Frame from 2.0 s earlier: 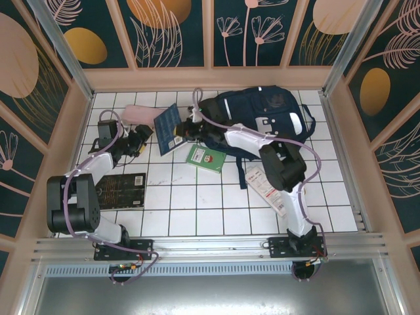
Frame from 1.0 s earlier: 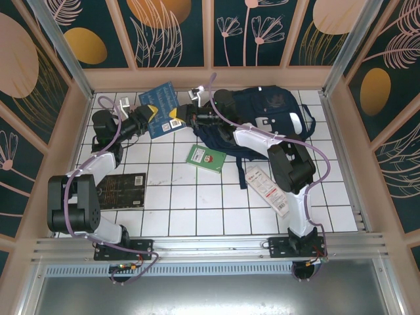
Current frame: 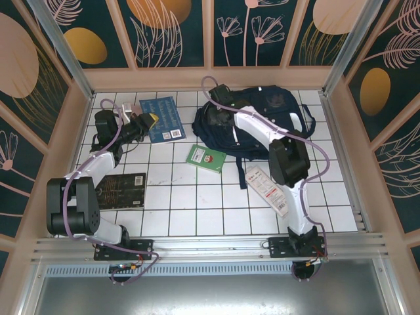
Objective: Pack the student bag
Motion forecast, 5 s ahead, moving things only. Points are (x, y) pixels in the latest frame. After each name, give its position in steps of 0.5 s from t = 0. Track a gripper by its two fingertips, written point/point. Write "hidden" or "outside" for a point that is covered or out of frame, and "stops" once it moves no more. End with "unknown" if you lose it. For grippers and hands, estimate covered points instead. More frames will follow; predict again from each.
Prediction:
blue book: (162, 120) (163, 122) (173, 121) hidden hidden hidden hidden hidden hidden hidden hidden
black book: (118, 192) (118, 192) (118, 192) (118, 192) (118, 192) (118, 192) (118, 192) (118, 192) (118, 192) (119, 189) (131, 176)
robot's left gripper: (156, 120)/(157, 118) (156, 122)/(157, 120) (167, 120)/(167, 119) (198, 115)/(198, 113) (238, 113)/(239, 112) (243, 119)/(251, 114) (232, 117)/(246, 111) (191, 125)/(205, 117) (146, 153)/(161, 139) (120, 189)/(135, 171) (134, 171)/(146, 156)
robot's right gripper: (213, 118)/(224, 118) (222, 126)/(222, 126) (225, 113)/(226, 113) (234, 95)/(235, 95) (239, 91)/(239, 91) (241, 92)/(241, 92) (243, 92)/(243, 92) (237, 99)/(237, 99) (220, 110)/(231, 112) (197, 116)/(216, 117) (195, 117)/(214, 118)

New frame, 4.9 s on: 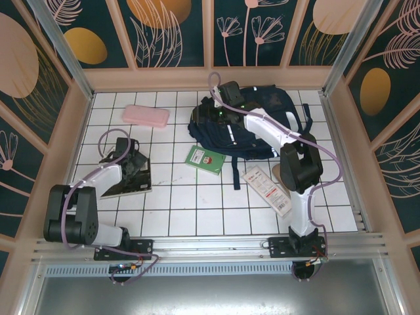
black book: (124, 179) (159, 161) (159, 161) (159, 161) (161, 161) (163, 160) (164, 153) (166, 145) (175, 123) (179, 115) (178, 107)
robot's left gripper: (127, 176)/(140, 161) (162, 159)/(175, 148) (147, 174)/(158, 160) (151, 180)/(159, 168) (148, 171)/(158, 161) (147, 171)/(157, 162) (149, 169)/(155, 163) (148, 169)/(157, 160) (156, 145)/(167, 132) (168, 131)/(174, 118) (172, 122)/(175, 112)
robot's right gripper: (195, 116)/(214, 117) (194, 120)/(212, 121) (176, 136)/(188, 135) (168, 144)/(179, 141) (173, 151)/(182, 149) (173, 155)/(181, 153) (168, 157)/(172, 157) (170, 156)/(172, 156) (182, 124)/(183, 125) (187, 116)/(188, 118) (188, 108)/(188, 110)

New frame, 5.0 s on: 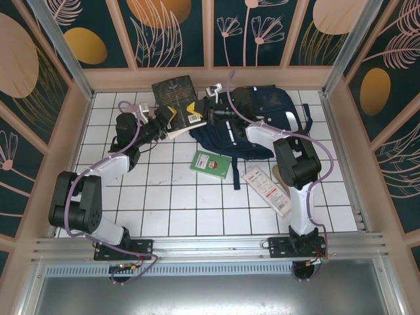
black book: (178, 107) (176, 114) (174, 121) (173, 124) (175, 124) (192, 124) (220, 120) hidden hidden hidden hidden
robot's left gripper: (172, 123)/(175, 112) (171, 117)/(171, 115) (167, 129)/(169, 126) (166, 130)/(167, 128) (167, 129)/(168, 128) (185, 130)/(186, 128) (218, 121)/(219, 120) (246, 120)/(248, 118) (233, 124)/(246, 119) (198, 134)/(214, 130) (182, 140)/(197, 137)
robot's right gripper: (188, 108)/(188, 110) (188, 113)/(189, 116) (204, 111)/(212, 113) (211, 128)/(220, 126) (217, 124)/(217, 124) (228, 98)/(228, 98) (228, 94)/(228, 94) (233, 93)/(233, 93) (236, 94)/(236, 94) (234, 102)/(236, 103) (232, 112)/(244, 115)

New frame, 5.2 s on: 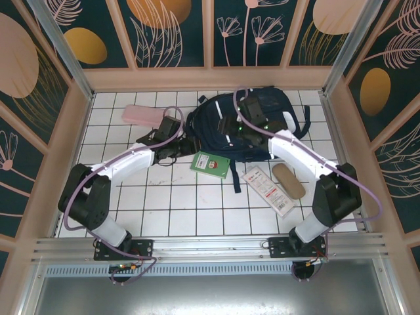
small green notebook: (211, 164) (211, 164) (211, 164) (209, 164) (207, 162) (205, 161) (204, 162) (202, 166) (199, 165) (198, 163) (207, 140)
robot's left gripper: (184, 149)/(197, 146) (190, 162)/(199, 160) (192, 164)/(199, 163) (192, 164)/(198, 163) (191, 163)/(197, 162) (189, 162)/(195, 161) (189, 163)/(195, 161) (186, 166)/(193, 165) (185, 168)/(191, 167) (186, 172)/(192, 170) (186, 148)/(197, 143)
robot's right gripper: (223, 126)/(235, 129) (222, 159)/(232, 164) (221, 167)/(230, 172) (220, 166)/(225, 169) (219, 164)/(223, 166) (216, 161)/(221, 164) (217, 165)/(222, 168) (214, 170)/(218, 173) (212, 165)/(216, 168) (209, 158)/(211, 159) (218, 142)/(220, 144)

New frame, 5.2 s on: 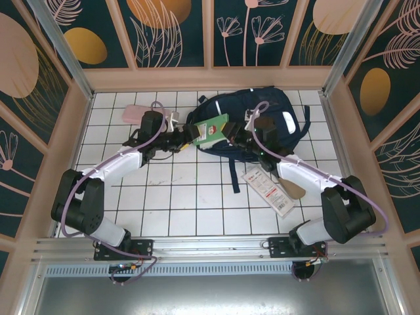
small green notebook: (211, 131) (211, 114) (215, 107) (207, 102) (194, 97) (191, 96) (189, 98) (186, 101) (182, 103) (177, 105) (165, 109)
robot's left gripper: (191, 141)/(200, 133) (197, 131)/(204, 121) (198, 132)/(200, 118) (199, 118)/(192, 103) (199, 112)/(191, 100) (196, 103)/(189, 94) (182, 100)/(175, 92) (173, 98)/(167, 91) (173, 98)/(172, 97) (163, 103)/(163, 101) (143, 106)/(143, 104)
robot's right gripper: (222, 127)/(224, 129) (223, 110)/(224, 112) (229, 105)/(230, 107) (214, 97)/(215, 99) (205, 96)/(207, 98) (203, 94)/(204, 96) (203, 100)/(204, 102) (203, 100)/(204, 102) (204, 100)/(205, 102) (210, 105)/(218, 111) (206, 116)/(215, 117)

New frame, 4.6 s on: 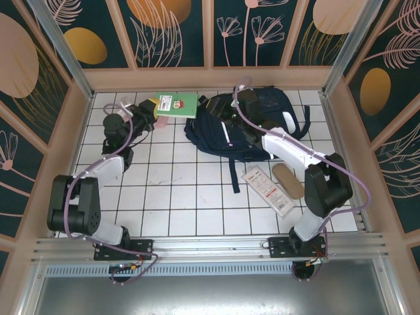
small green notebook: (176, 105) (163, 110) (160, 114) (164, 116) (183, 119) (213, 116) hidden hidden hidden hidden hidden
navy backpack: (245, 124) (245, 124) (245, 124) (244, 123) (242, 117) (239, 117) (238, 116) (238, 117) (240, 122) (244, 129) (247, 129)
robot's left gripper: (158, 103)/(158, 101) (142, 108)/(142, 106) (141, 112)/(141, 110) (144, 114)/(144, 112) (168, 117)/(168, 115) (206, 109)/(207, 108) (239, 118)/(240, 117) (226, 116)/(238, 109) (182, 122)/(197, 113) (168, 123)/(186, 116) (166, 129)/(184, 122)
robot's right gripper: (210, 105)/(219, 110) (205, 120)/(214, 120) (213, 126)/(213, 126) (216, 109)/(216, 109) (228, 91)/(228, 91) (227, 88)/(227, 88) (234, 84)/(234, 84) (236, 87)/(236, 87) (236, 95)/(236, 95) (236, 112)/(241, 115) (241, 134)/(249, 137)

